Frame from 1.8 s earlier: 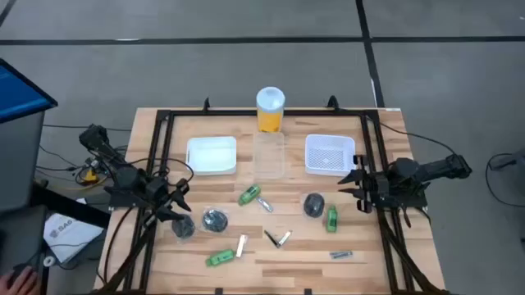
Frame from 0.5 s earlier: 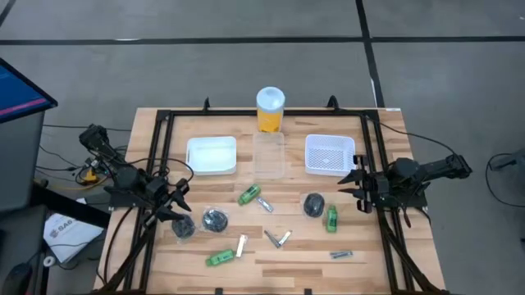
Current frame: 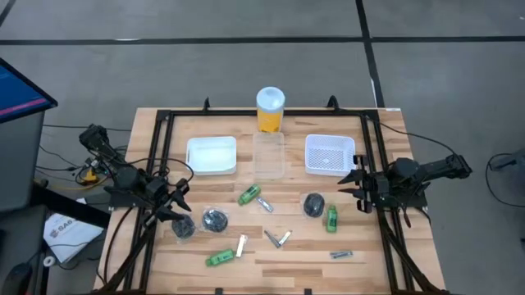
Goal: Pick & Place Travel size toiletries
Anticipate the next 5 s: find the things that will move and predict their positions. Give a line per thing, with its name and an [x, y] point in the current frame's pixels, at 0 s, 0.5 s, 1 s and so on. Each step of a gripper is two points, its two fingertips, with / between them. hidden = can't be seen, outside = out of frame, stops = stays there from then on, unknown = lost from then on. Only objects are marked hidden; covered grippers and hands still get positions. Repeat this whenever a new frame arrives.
small green bottle: [331, 219] [331, 219] [331, 219] [331, 219] [331, 219] [331, 219] [331, 219] [333, 219] [334, 219] [330, 192] [326, 159]
robot's right gripper: [338, 190]/[338, 184] [338, 190]/[338, 184] [347, 182]/[345, 176] [359, 165]/[355, 163] [339, 172]/[341, 169] [336, 198]/[351, 192] [330, 215]/[345, 210] [326, 221]/[340, 218] [332, 220]/[338, 218] [328, 218]/[334, 216] [318, 166]/[323, 164]

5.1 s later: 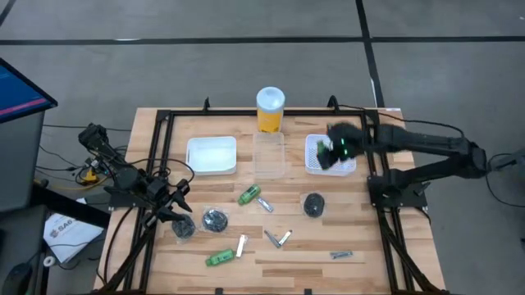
robot's left gripper: [191, 212]/[185, 219] [191, 212]/[185, 219] [191, 212]/[185, 219] [191, 212]/[185, 219] [191, 212]/[185, 219] [191, 212]/[185, 219] [191, 212]/[185, 219] [191, 211]/[184, 218] [191, 211]/[184, 218] [182, 202]/[174, 209] [163, 155]/[155, 161]
robot's right gripper: [320, 156]/[325, 153] [329, 153]/[332, 148] [324, 158]/[327, 152] [326, 156]/[332, 153] [322, 152]/[329, 150] [321, 156]/[328, 155] [321, 159]/[331, 156] [319, 147]/[330, 142] [326, 184]/[338, 178] [320, 215]/[330, 207] [315, 219]/[323, 210]

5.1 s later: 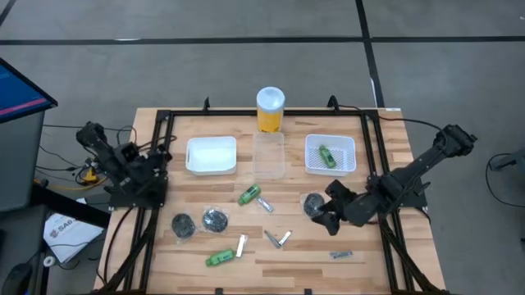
plastic-wrapped dark round item: [215, 220] [215, 220] [215, 220] [215, 220] [215, 220] [215, 220] [214, 220] [211, 219] [214, 219] [220, 189] [221, 159]
robot's left gripper: [167, 155]/[160, 161] [212, 174]/[213, 190] [213, 216]/[222, 226] [189, 200]/[202, 204] [196, 199]/[209, 203] [203, 206]/[217, 209] [204, 208]/[217, 211] [204, 208]/[210, 209] [206, 207]/[206, 207] [222, 183]/[222, 183] [215, 140]/[215, 140]
robot's right gripper: [312, 219]/[318, 209] [325, 205]/[324, 193] [334, 198]/[333, 186] stops

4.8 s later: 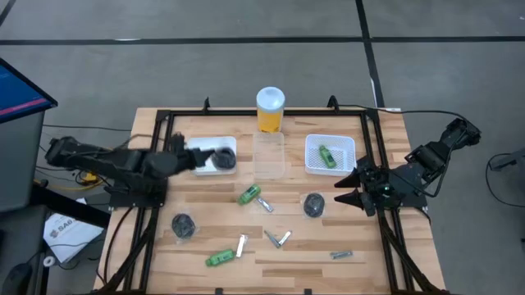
robot's left gripper: [214, 148]/[214, 148] [214, 148]/[214, 148] [208, 146]/[208, 146] [207, 146]/[210, 147] [219, 165]/[225, 171] [208, 213]/[211, 222] [182, 205]/[189, 212] [184, 206]/[195, 213] [180, 210]/[193, 215] [179, 211]/[191, 215] [185, 214]/[187, 215]

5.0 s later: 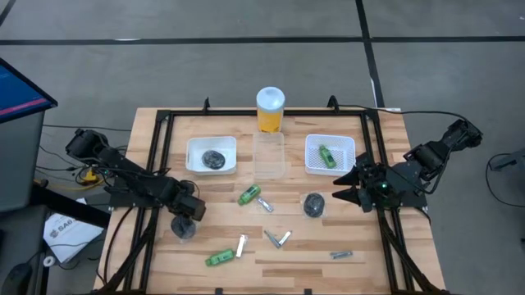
plastic-wrapped dark round item: [183, 227] [202, 217] [220, 181] [220, 153] [215, 152] [215, 156] [217, 158] [220, 160] stops
robot's left gripper: [185, 214]/[187, 215] [197, 211]/[197, 211] [222, 161]/[222, 161] [216, 133]/[216, 133] [211, 141]/[211, 141] [211, 142]/[212, 142] [207, 140]/[216, 142] [215, 146]/[221, 150] [212, 158]/[216, 163] stops
robot's right gripper: [333, 194]/[334, 183] [333, 194]/[334, 183] [333, 194]/[334, 183] [333, 194]/[334, 183] [333, 194]/[334, 183] [333, 194]/[334, 183] [333, 194]/[334, 183] [331, 193]/[337, 186] [327, 188]/[340, 185] [313, 190]/[326, 187] [310, 193]/[323, 192]

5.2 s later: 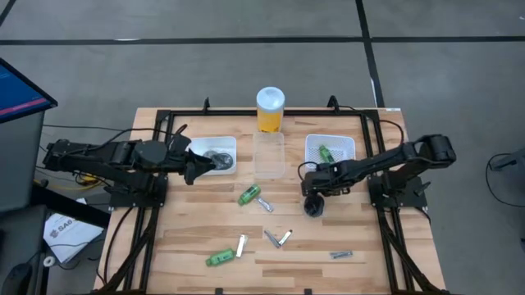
plastic-wrapped dark round item: [313, 205] [313, 207] [309, 206] [293, 191] [277, 176] [266, 172] [258, 175] [251, 167] [243, 158] [233, 154] [222, 157]
robot's left gripper: [213, 160]/[216, 165] [213, 159]/[216, 164] [213, 157]/[217, 162] [227, 160]/[232, 166] [242, 163]/[246, 169] [249, 164]/[255, 170] [253, 171]/[257, 176] [255, 174]/[256, 174] [255, 168]/[255, 169] [213, 142]/[214, 143] [205, 151]/[206, 151]
robot's right gripper: [312, 194]/[324, 193] [318, 195]/[322, 194] [312, 196]/[312, 196] [295, 188]/[295, 188] [278, 158]/[278, 158] [259, 156]/[259, 156] [255, 159]/[255, 159] [252, 161]/[252, 161] [264, 157]/[270, 148] [310, 160]/[317, 150] [326, 170]/[333, 161]

